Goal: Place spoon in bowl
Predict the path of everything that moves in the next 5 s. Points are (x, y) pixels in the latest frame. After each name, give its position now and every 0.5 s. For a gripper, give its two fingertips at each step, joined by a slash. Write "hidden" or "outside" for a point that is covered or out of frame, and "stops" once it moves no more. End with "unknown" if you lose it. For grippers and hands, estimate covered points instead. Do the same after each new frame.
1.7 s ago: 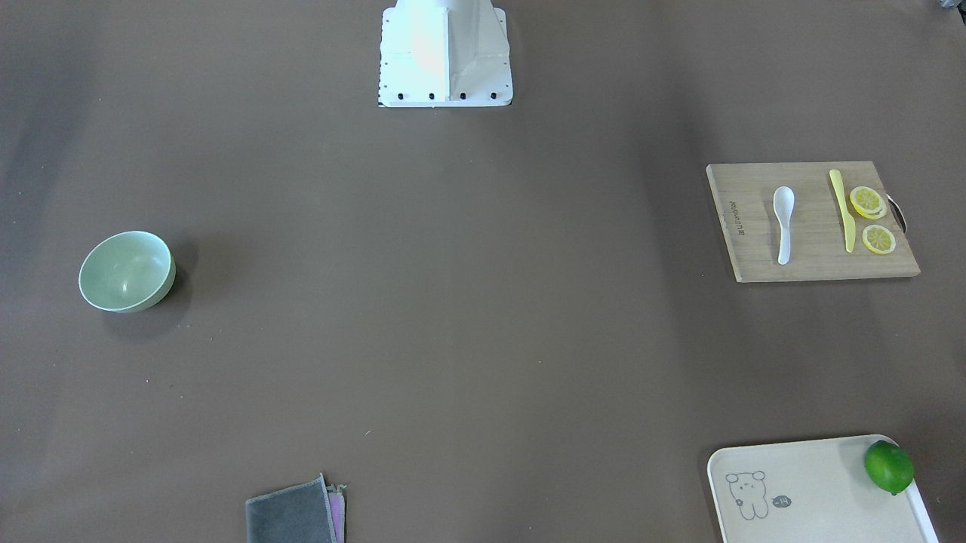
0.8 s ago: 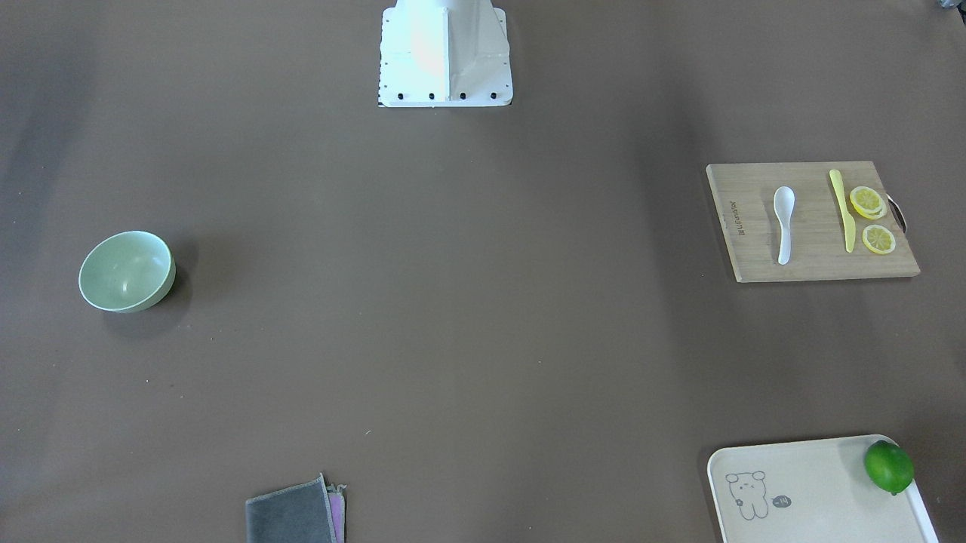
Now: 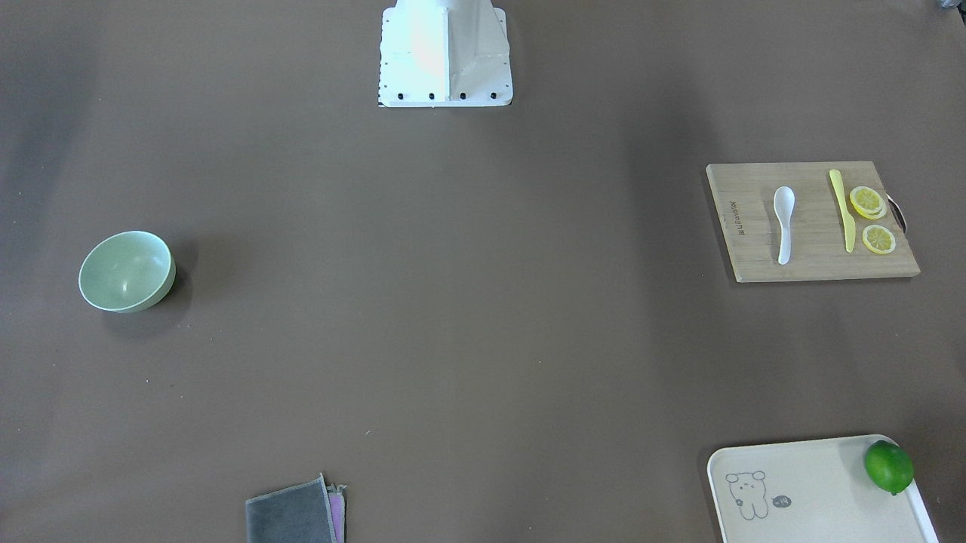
pale green bowl: (127, 271) (127, 271) (127, 271) (127, 271) (127, 271) (140, 268) (166, 263) (192, 257) (250, 240) (351, 210) (452, 179)
robot's left gripper: outside outside outside/(957, 153) (941, 195)/(888, 178) (915, 213)/(863, 196) (914, 218)/(861, 202) (910, 221)/(856, 206) (891, 221)/(839, 206) (844, 226)/(794, 213) (835, 223)/(786, 211) (822, 222)/(775, 210)
robot's right gripper: outside outside outside outside (53, 235)/(1, 250) (107, 266)/(60, 279) (105, 281)/(83, 287) (116, 278)/(114, 279) (247, 247)/(245, 247) (387, 203)/(385, 203) (428, 182)/(426, 182)

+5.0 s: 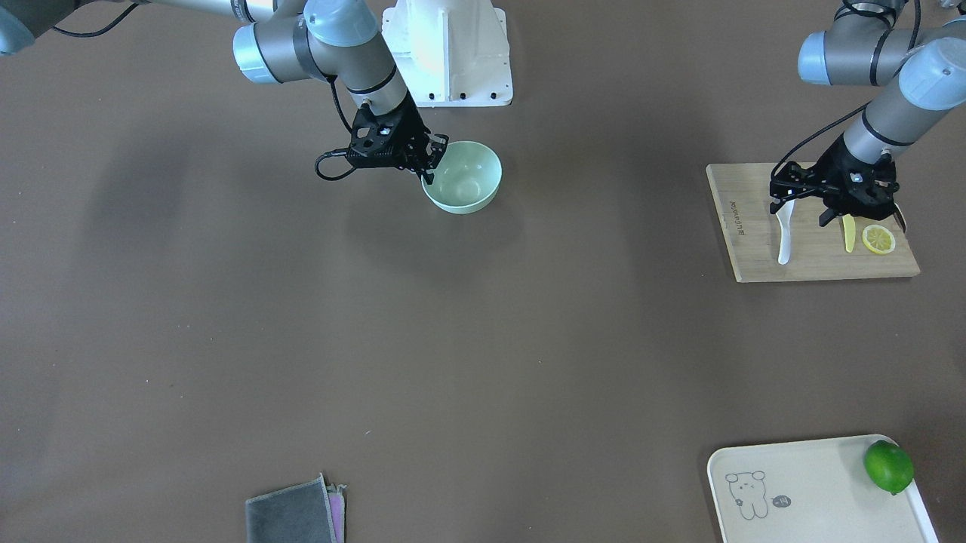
white spoon: (783, 222) (786, 224) (788, 226) (765, 225) (712, 219) (642, 211) (555, 201) (467, 192) (462, 200) stops
robot's left gripper: (820, 222)/(774, 211) (813, 228)/(771, 218) (805, 235)/(770, 226) (785, 233)/(777, 230) (741, 221)/(737, 220) (602, 208)/(599, 207) (482, 179)/(478, 178) (473, 186)/(465, 184) (577, 225)/(528, 211) (784, 246)/(728, 227) outside/(936, 205)
robot's right gripper: (429, 182)/(427, 182) (440, 178)/(421, 179) (453, 167)/(407, 171) (452, 168)/(405, 172) (427, 174)/(380, 177) (359, 199)/(310, 201) (276, 224)/(223, 227) (222, 232)/(167, 234) (152, 229)/(94, 232) (37, 213)/outside outside

